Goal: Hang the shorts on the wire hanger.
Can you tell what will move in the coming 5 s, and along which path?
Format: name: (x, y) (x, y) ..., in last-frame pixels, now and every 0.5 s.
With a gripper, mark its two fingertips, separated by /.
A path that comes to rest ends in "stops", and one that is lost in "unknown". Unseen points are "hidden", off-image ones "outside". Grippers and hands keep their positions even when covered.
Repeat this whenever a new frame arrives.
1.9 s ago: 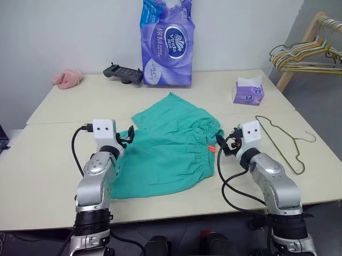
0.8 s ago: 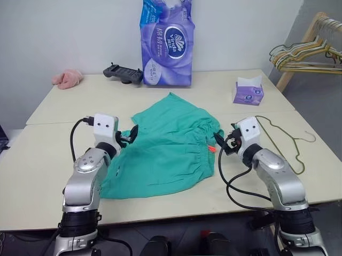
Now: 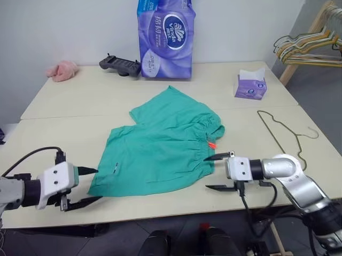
green shorts: (160, 147) (163, 145) (163, 145) (164, 144) (165, 142) (175, 116) (176, 124) (174, 138) (175, 152) (175, 159) (174, 161)
olive green wire hanger: (289, 138) (293, 139) (293, 139) (295, 139) (296, 139) (294, 138) (283, 131) (283, 133) (285, 134) stops
left gripper: (99, 171)/(103, 196) (98, 171)/(102, 196) (105, 178)/(108, 201) (108, 171)/(111, 191) (108, 182)/(110, 185) (144, 124)/(146, 127) (132, 156)/(134, 160) (131, 185)/(134, 189) (127, 203)/(129, 209) (124, 210)/(126, 216) (126, 207)/(122, 223)
right gripper: (204, 160)/(205, 186) (200, 158)/(202, 182) (199, 156)/(200, 179) (198, 158)/(199, 178) (199, 168)/(200, 172) (212, 123)/(211, 126) (220, 147)/(220, 151) (215, 157)/(216, 161) (218, 178)/(220, 183) (220, 189)/(222, 194) (217, 187)/(221, 204)

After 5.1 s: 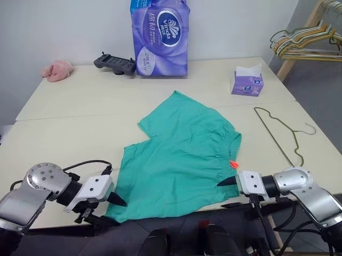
green shorts: (174, 162) (174, 162) (173, 163) (170, 164) stops
olive green wire hanger: (286, 134) (286, 134) (284, 133) (279, 132) (278, 132) (277, 131) (274, 131) (267, 130) (264, 129) (265, 102) (252, 90)
left gripper: (127, 206)/(121, 225) (111, 192)/(106, 228) (175, 141)/(181, 167) (186, 121)/(194, 147) (191, 124)/(199, 150) (196, 127)/(204, 154) (197, 128)/(205, 156) (196, 128)/(204, 156) (195, 128)/(203, 156) (186, 107)/(197, 131) (177, 97)/(191, 118)
right gripper: (216, 186)/(221, 206) (229, 191)/(247, 220) (243, 134)/(230, 150) (291, 134)/(277, 148) (293, 136)/(278, 147) (295, 139)/(278, 146) (291, 142)/(279, 146) (287, 143)/(282, 146) (285, 141)/(284, 143) (291, 118)/(291, 124) (281, 100)/(281, 103)

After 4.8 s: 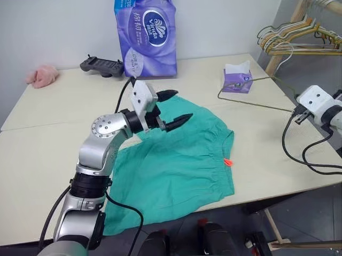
olive green wire hanger: (264, 88) (233, 94) (213, 96) (205, 95) (202, 95) (201, 93) (201, 86) (189, 91) (198, 99) (201, 106) (202, 110)
left gripper: (178, 92)/(193, 114) (174, 105)/(188, 124) (177, 113)/(190, 131) (180, 116)/(193, 134) (183, 123)/(190, 132) (185, 126)/(188, 129) (186, 121)/(188, 123) (166, 117)/(168, 119) (165, 104)/(166, 107) stops
right gripper: (296, 108)/(295, 111) (260, 88)/(260, 92) (238, 78)/(238, 81) (229, 75)/(230, 78) (227, 73)/(228, 76) (227, 73)/(227, 76) (229, 63)/(227, 87) (237, 64)/(234, 96) (241, 83)/(240, 109) (235, 87)/(233, 114) (225, 87)/(223, 113)

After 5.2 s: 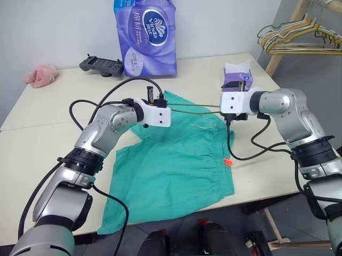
olive green wire hanger: (202, 110) (203, 110) (206, 108) (204, 110) (205, 109) (206, 108) (207, 109) (209, 110) (237, 116) (266, 137) (287, 155)
left gripper: (167, 103)/(168, 106) (167, 103)/(168, 106) (168, 103)/(169, 106) (168, 103)/(169, 106) (168, 103)/(169, 106) (168, 103)/(169, 106) (168, 95)/(169, 109) (168, 86)/(169, 114) (164, 103)/(171, 129) (156, 129)/(164, 151) (162, 138)/(169, 162)
right gripper: (221, 87)/(220, 113) (219, 92)/(219, 111) (218, 104)/(218, 107) (223, 97)/(221, 111) (225, 97)/(224, 111) (225, 105)/(225, 107) (227, 106)/(227, 108) (229, 107)/(229, 110) (263, 122)/(263, 124) (285, 168)/(285, 171) (297, 205)/(297, 207)

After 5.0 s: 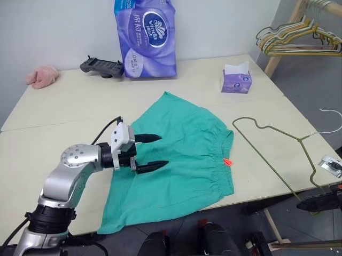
green shorts: (167, 164) (170, 164) (173, 163) stops
olive green wire hanger: (287, 155) (274, 142) (273, 174) (277, 185) (284, 189) (283, 188) (274, 182) (285, 191) (287, 189) (276, 195) (269, 180)
right gripper: (297, 205)/(297, 207) (276, 191)/(277, 194) (286, 227)/(287, 229) (293, 241)/(293, 244) (297, 243)/(297, 246) (296, 242)/(296, 244) (286, 236)/(287, 238) (298, 247)/(299, 250) (299, 242)/(299, 245) (291, 250)/(292, 252) (279, 231)/(279, 234)

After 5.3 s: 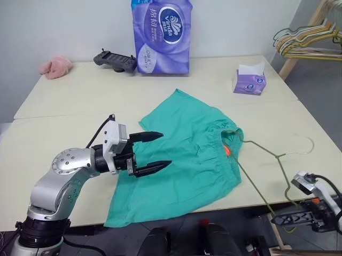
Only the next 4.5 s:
green shorts: (175, 161) (174, 161) (175, 161) (175, 161) (173, 161) (175, 158) (189, 147) (200, 141) (203, 146) (200, 148)
olive green wire hanger: (265, 170) (262, 180) (253, 166) (247, 159) (242, 155) (243, 146) (252, 119) (253, 106) (241, 114) (229, 117)
left gripper: (164, 135)/(172, 161) (164, 135)/(173, 162) (164, 138)/(172, 164) (164, 137)/(173, 164) (165, 135)/(174, 163) (167, 134)/(175, 161) (168, 133)/(176, 161) (167, 126)/(175, 153) (162, 102)/(171, 129) (169, 91)/(176, 120)
right gripper: (271, 220)/(271, 222) (268, 228)/(269, 231) (255, 208)/(256, 211) (245, 197)/(246, 200) (237, 190)/(238, 193) (237, 180)/(237, 183) (243, 158)/(243, 161) (250, 143)/(250, 145) (257, 137)/(257, 139) (254, 127)/(254, 129)

